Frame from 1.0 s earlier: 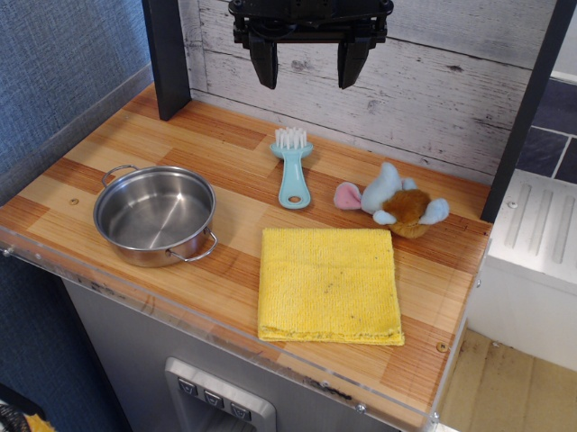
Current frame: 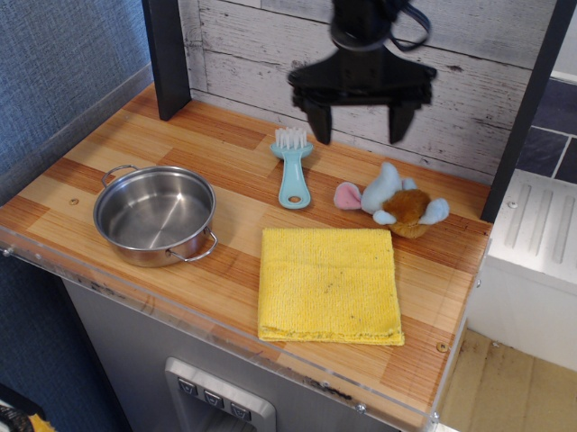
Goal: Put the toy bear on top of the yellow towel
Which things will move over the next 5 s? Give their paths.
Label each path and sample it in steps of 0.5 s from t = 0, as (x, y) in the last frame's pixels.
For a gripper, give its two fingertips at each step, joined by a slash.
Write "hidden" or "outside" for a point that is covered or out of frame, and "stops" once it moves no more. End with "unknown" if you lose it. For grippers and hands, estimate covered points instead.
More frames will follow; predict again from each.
blue and brown plush toy: (394, 203) (395, 207) (397, 214) (393, 223) (389, 189) (401, 147) (371, 162) (328, 223) (317, 264) (312, 272) (307, 280)
black robot gripper: (325, 143)/(395, 142) (348, 177)/(416, 178) (361, 213)/(426, 213) (364, 222)/(411, 222) (361, 188)/(405, 187) (374, 146)/(422, 144) (343, 154)/(396, 161) (302, 211)/(350, 223) (295, 247)/(343, 261) (284, 250)/(343, 269) (272, 253)/(343, 276)

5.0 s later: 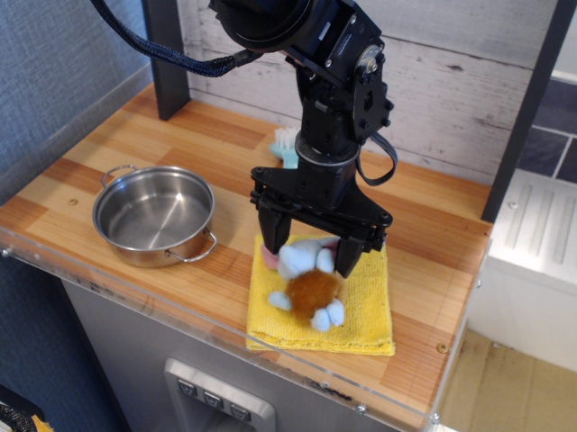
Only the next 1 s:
black robot gripper: (272, 253)/(343, 276) (287, 218)/(360, 243) (313, 160)/(389, 187)

